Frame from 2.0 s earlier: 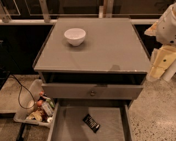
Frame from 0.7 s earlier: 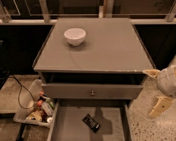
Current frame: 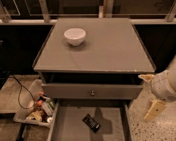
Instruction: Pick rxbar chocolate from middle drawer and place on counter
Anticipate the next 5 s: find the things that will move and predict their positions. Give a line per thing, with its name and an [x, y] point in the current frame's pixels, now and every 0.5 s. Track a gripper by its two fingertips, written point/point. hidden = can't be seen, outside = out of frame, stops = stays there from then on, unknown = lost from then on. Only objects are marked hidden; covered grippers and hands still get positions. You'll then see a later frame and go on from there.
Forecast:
robot gripper with yellow fingers: [138, 76]/[145, 121] [131, 82]/[132, 122] [124, 88]/[120, 123] [121, 91]/[117, 126] [114, 99]/[109, 134] [107, 105]/[102, 135] [107, 106]/[101, 137] [105, 110]/[97, 138] [102, 112]/[94, 139] [100, 114]/[90, 140] [99, 115]/[87, 140]

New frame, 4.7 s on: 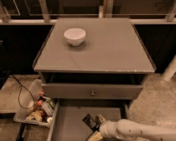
black rxbar chocolate bar: [92, 123] [92, 123] [92, 123] [91, 124] [90, 124] [90, 124] [91, 124] [92, 124] [94, 128] [96, 129] [96, 129]
robot gripper with yellow fingers: [99, 115]/[89, 140] [98, 115]/[87, 140] [96, 117]/[86, 137] [94, 121]/[88, 132] [93, 122]/[88, 130] [93, 121]/[89, 130] [93, 123]/[90, 129] [94, 125]/[93, 127] [97, 124]/[97, 126] [100, 122]/[99, 124] [99, 123]/[99, 126]

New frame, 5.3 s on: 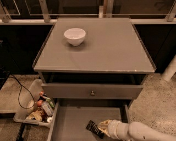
robot gripper with yellow fingers: [98, 124]/[98, 127] [103, 117]/[95, 138] [105, 114]/[95, 140] [104, 115]/[95, 140] [105, 115]/[95, 140] [105, 116]/[95, 140] [104, 117]/[95, 140] [101, 120]/[93, 140] [99, 123]/[93, 139] [97, 127]/[93, 138] [97, 128]/[94, 137]

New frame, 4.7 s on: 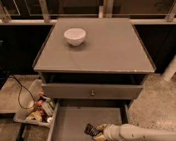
black rxbar chocolate bar: [95, 132] [95, 131] [98, 127] [104, 120] [111, 109] [116, 100] [119, 97] [119, 86] [120, 75] [118, 65] [111, 58]
robot gripper with yellow fingers: [96, 128]/[93, 138] [97, 128]/[95, 137] [101, 124]/[98, 133] [106, 116]/[103, 126] [113, 105]/[111, 116] [118, 96]/[116, 108] [120, 92]/[118, 104] [121, 81]/[120, 94] [122, 70]/[120, 83] [120, 60]/[119, 73] [114, 53]/[111, 65]

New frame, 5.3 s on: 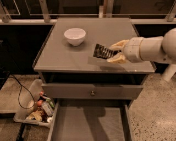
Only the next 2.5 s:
black rxbar chocolate bar: [106, 53] [105, 51] [105, 49] [105, 49] [106, 47] [107, 52]
robot gripper with yellow fingers: [109, 48]/[107, 60] [109, 47]/[106, 58] [108, 45]/[105, 55] [108, 45]/[105, 55] [109, 44]/[105, 53] [115, 35]/[105, 62]

